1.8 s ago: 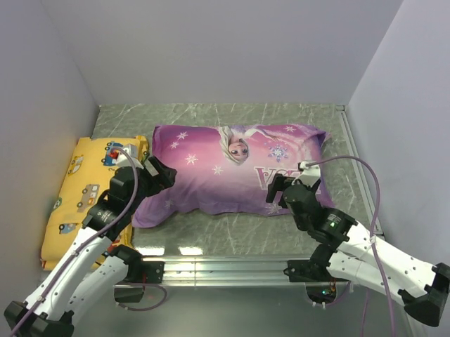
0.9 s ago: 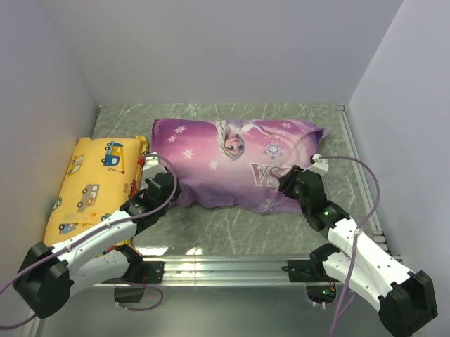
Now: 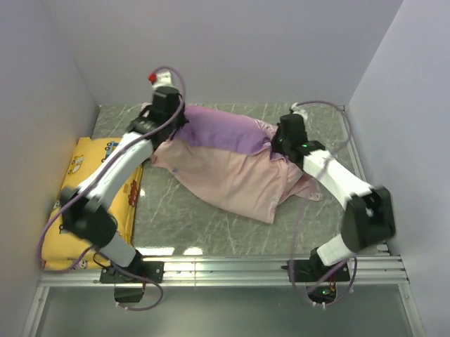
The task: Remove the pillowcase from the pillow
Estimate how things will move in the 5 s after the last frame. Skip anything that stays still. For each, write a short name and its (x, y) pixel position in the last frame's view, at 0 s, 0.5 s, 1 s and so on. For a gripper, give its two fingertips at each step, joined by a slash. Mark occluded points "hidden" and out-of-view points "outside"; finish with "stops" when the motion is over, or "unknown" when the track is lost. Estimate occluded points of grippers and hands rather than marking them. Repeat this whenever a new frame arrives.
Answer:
pink and purple pillowcase: (232, 160) (221, 152) (213, 149) (211, 149) (210, 148) (209, 147) (212, 146) (215, 147) stops
robot's left gripper: (182, 115)/(183, 115) (191, 104)/(214, 102) (236, 173)/(259, 182) (256, 183)/(267, 187) (242, 178)/(242, 178) (208, 159)/(208, 159) (219, 156)/(219, 156) (222, 153)/(222, 153) (219, 150)/(219, 150) (218, 148)/(218, 148) (205, 142)/(205, 142)
robot's right gripper: (272, 144)/(272, 144) (264, 132)/(264, 132) (260, 136)/(260, 136) (260, 138)/(260, 138) (260, 139)/(260, 139) (258, 142)/(264, 144) (259, 137)/(274, 140) (244, 154)/(262, 156) (240, 150)/(261, 152) (245, 148)/(259, 149) (302, 164)/(302, 164)

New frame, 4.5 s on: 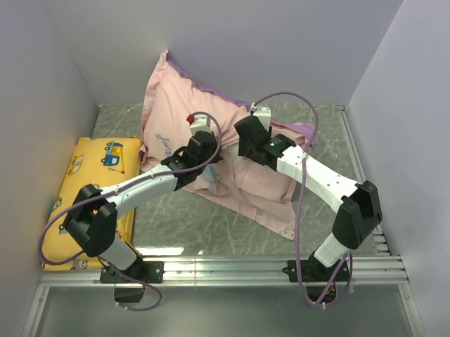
pink and purple pillowcase: (215, 147) (216, 147) (212, 147) (212, 148) (212, 148) (212, 148) (212, 148) (208, 147) (207, 147) (203, 146) (200, 151)
robot's left gripper: (218, 148)/(218, 148) (205, 142)/(205, 142) (207, 138)/(210, 137) (208, 128)/(221, 127) (233, 130)/(254, 133) (248, 156)/(272, 161) (253, 152)/(253, 152) (246, 153)/(246, 153) (244, 154)/(244, 154) (230, 158)/(230, 158) (254, 137)/(254, 137)
robot's right gripper: (245, 148)/(259, 149) (302, 164)/(302, 164) (281, 173)/(281, 173) (282, 172)/(282, 172) (282, 172)/(282, 172) (284, 173)/(284, 173) (294, 169)/(294, 169) (281, 160)/(297, 167) (284, 161)/(289, 162) (284, 166)/(285, 167) (261, 188)/(271, 193)

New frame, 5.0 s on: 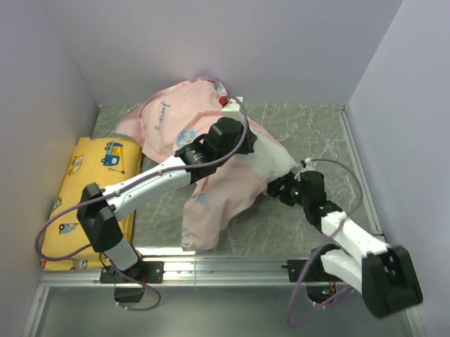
pink and purple pillowcase: (200, 152) (205, 151) (206, 151) (204, 152) (204, 152) (201, 152) (200, 150) (200, 149) (206, 147) stops
white pillow: (217, 144) (219, 144) (218, 144) (214, 144) (214, 144) (210, 143) (210, 143) (215, 144) (221, 154) stops
robot's left gripper: (256, 137)/(256, 137) (264, 149)/(264, 149) (264, 153)/(264, 153) (244, 156)/(263, 158) (220, 193)/(242, 194) (228, 220)/(250, 224) (227, 230)/(227, 230) (215, 227)/(215, 227) (203, 198)/(205, 197) (192, 183)/(207, 178) (229, 117)/(252, 119)
robot's right gripper: (263, 187)/(274, 192) (283, 161)/(298, 165) (252, 170)/(269, 171) (253, 169)/(253, 169) (253, 168)/(253, 168) (252, 166)/(252, 166) (255, 162)/(255, 162) (269, 144)/(269, 144) (275, 163)/(275, 163) (273, 177)/(273, 177) (274, 176)/(274, 176)

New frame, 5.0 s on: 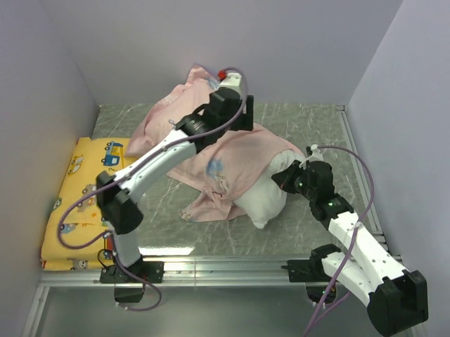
pink and purple pillowcase: (207, 146) (207, 146) (209, 156) (210, 157) (210, 159) (204, 159) (210, 165) (231, 185) (224, 180) (230, 174) (225, 173)
white pillow: (222, 157) (224, 156) (240, 156) (240, 158) (241, 161) (240, 162) (246, 168) (270, 187) (254, 182) stops
robot's left gripper: (229, 117)/(252, 119) (231, 127)/(239, 130) (191, 109)/(191, 109) (191, 116)/(204, 115) (188, 139)/(208, 138) (205, 193)/(224, 194) (215, 188)/(215, 188) (198, 115)/(198, 115) (199, 130)/(199, 130) (196, 131)/(215, 132) (211, 160)/(217, 160)
robot's right gripper: (274, 176)/(274, 176) (276, 171)/(276, 171) (298, 158)/(298, 158) (302, 160)/(302, 160) (300, 156)/(316, 163) (262, 184)/(282, 182) (274, 187)/(275, 187) (299, 141)/(299, 141) (293, 164)/(293, 164) (295, 166)/(295, 166) (289, 148)/(304, 153)

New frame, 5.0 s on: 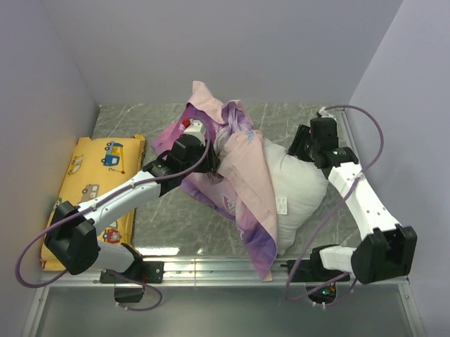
pink and purple pillowcase: (225, 173) (229, 173) (220, 168) (207, 166) (203, 169) (206, 170) (214, 169) (226, 168) (227, 165) (223, 156) (219, 156)
white pillow: (255, 179) (250, 177) (240, 172) (231, 170) (233, 178) (236, 178) (242, 176) (252, 172) (253, 169) (255, 163) (253, 162)
robot's left gripper: (209, 160)/(219, 161) (215, 151)/(215, 151) (189, 137)/(189, 137) (179, 136)/(179, 136) (187, 140)/(187, 140) (195, 141)/(195, 141) (200, 133)/(200, 133) (183, 134)/(191, 132) (218, 176)/(238, 178) (213, 163)/(213, 163) (177, 155)/(177, 155)
robot's right gripper: (290, 150)/(304, 154) (280, 170)/(299, 175) (296, 173)/(296, 173) (280, 173)/(298, 180) (278, 185)/(293, 193) (268, 195)/(283, 202) (289, 177)/(289, 177) (307, 172)/(307, 172) (309, 173)/(309, 173) (314, 169)/(314, 169) (313, 166)/(315, 168)

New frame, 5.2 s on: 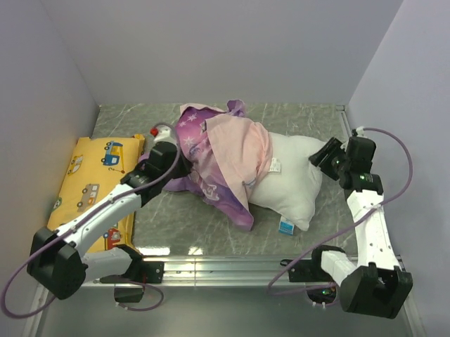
pink and purple pillowcase: (218, 158) (218, 159) (216, 159) (214, 159) (206, 154) (200, 152) (194, 151) (203, 153) (205, 153) (207, 153) (207, 159)
white pillow: (251, 163) (250, 165) (250, 165) (250, 165) (249, 165) (244, 160) (250, 157) (259, 158) stops
robot's left gripper: (190, 163)/(190, 163) (198, 168)/(198, 168) (212, 167)/(231, 168) (245, 177)/(251, 179) (219, 153)/(219, 153) (219, 157)/(219, 157) (170, 147)/(170, 147) (193, 152)/(193, 152) (195, 155)/(195, 155) (193, 161)/(211, 158) (210, 191)/(232, 192)
robot's right gripper: (309, 157)/(320, 165) (281, 168)/(299, 172) (280, 178)/(290, 181) (273, 176)/(291, 182) (267, 178)/(286, 181) (265, 171)/(266, 171) (295, 166)/(295, 166) (279, 157)/(300, 161) (241, 183)/(262, 180) (249, 176)/(249, 176) (250, 169)/(250, 169)

